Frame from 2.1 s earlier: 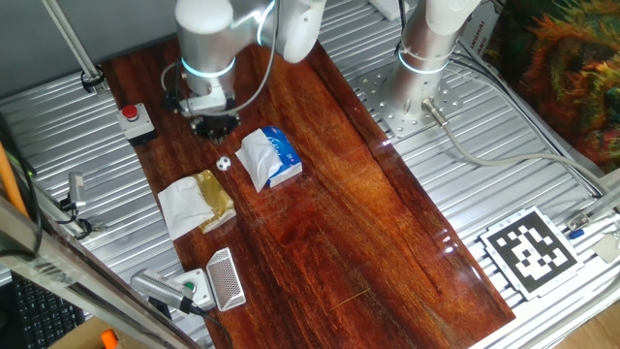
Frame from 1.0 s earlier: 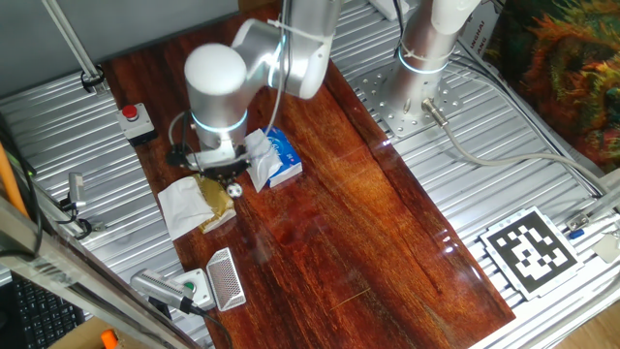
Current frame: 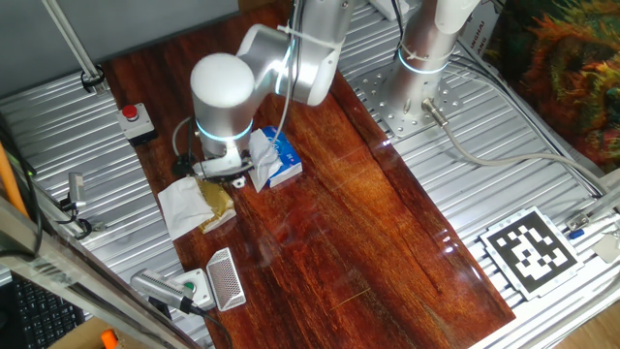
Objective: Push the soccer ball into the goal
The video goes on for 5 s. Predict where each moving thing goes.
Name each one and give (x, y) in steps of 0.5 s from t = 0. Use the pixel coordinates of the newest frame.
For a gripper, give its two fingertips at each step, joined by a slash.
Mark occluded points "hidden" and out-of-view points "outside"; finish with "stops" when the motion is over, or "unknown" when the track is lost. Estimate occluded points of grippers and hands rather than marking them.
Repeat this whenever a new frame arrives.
small black and white soccer ball: (238, 180) (237, 180) (240, 182) (241, 186) (245, 201) (248, 213) (244, 215) (239, 218) stops
gripper: (226, 183)/(226, 183) (224, 171)/(224, 171) (228, 165)/(228, 165) (237, 181)/(237, 181) (240, 183)/(240, 183) (246, 190)/(246, 190) (245, 202)/(245, 202) (244, 207)/(244, 207) (243, 212)/(243, 212) (243, 211)/(243, 211) (240, 207)/(240, 207)

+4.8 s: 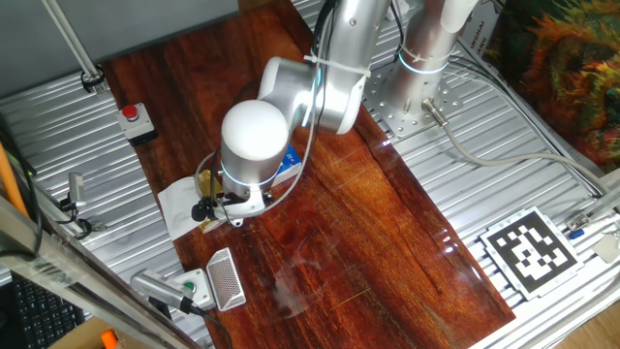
small black and white soccer ball: (236, 220) (236, 222) (235, 228) (235, 242) (237, 248) (237, 248) (238, 249) (239, 251) stops
gripper: (242, 210)/(242, 210) (236, 203)/(236, 203) (229, 215)/(229, 215) (233, 215)/(233, 215) (234, 220)/(234, 220) (235, 227)/(235, 227) (233, 231)/(233, 231) (230, 240)/(230, 240) (230, 246)/(230, 246) (234, 241)/(234, 241) (240, 238)/(240, 238)

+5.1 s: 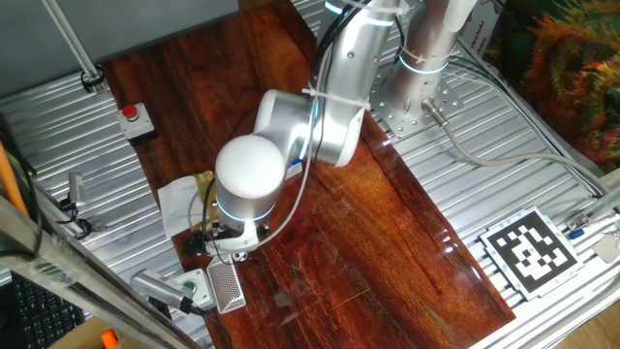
small black and white soccer ball: (239, 254) (239, 254) (239, 254) (239, 254) (239, 254) (239, 254) (239, 254) (239, 256) (240, 264) (239, 278) (238, 288)

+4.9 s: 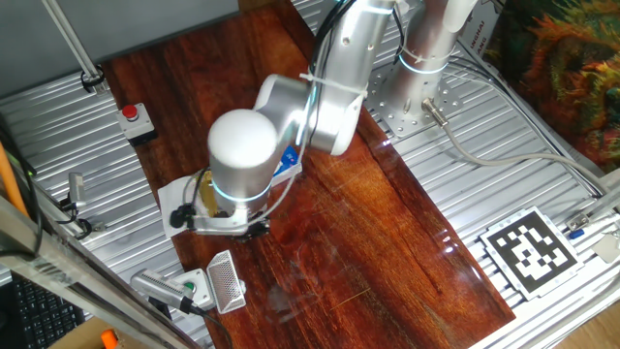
gripper: (241, 239)/(241, 239) (246, 231)/(246, 231) (255, 222)/(255, 222) (259, 218)/(259, 218) (259, 218)/(259, 218) (260, 217)/(260, 217) (261, 215)/(261, 215) (260, 215)/(260, 215) (260, 216)/(260, 216) (261, 215)/(261, 215) (267, 227)/(267, 227)

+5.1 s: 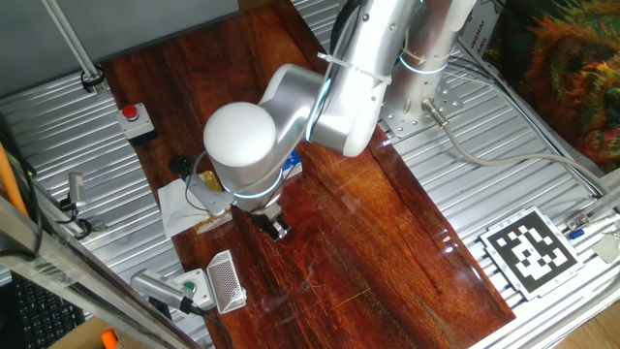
gripper: (268, 230)/(268, 230) (273, 235)/(273, 235) (281, 264)/(281, 264) (287, 267)/(287, 267) (291, 278)/(291, 278) (295, 276)/(295, 276) (295, 274)/(295, 274) (282, 283)/(282, 283) (274, 285)/(274, 285) (266, 282)/(266, 282) (258, 285)/(258, 285)

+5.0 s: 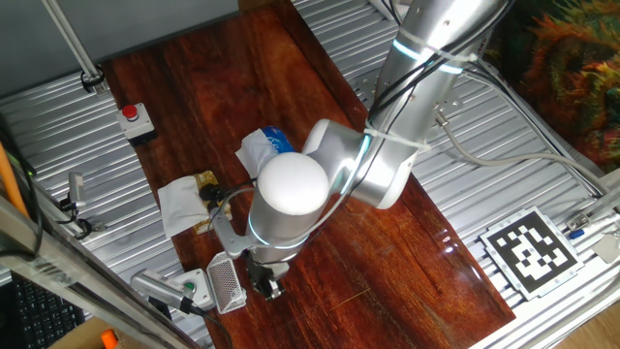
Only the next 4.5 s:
gripper: (258, 285)/(258, 285) (249, 287)/(249, 287) (248, 289)/(248, 289) (247, 291)/(247, 291) (247, 288)/(247, 288) (256, 280)/(256, 280) (264, 277)/(264, 277) (272, 266)/(272, 266) (261, 238)/(261, 238) (255, 213)/(255, 213)

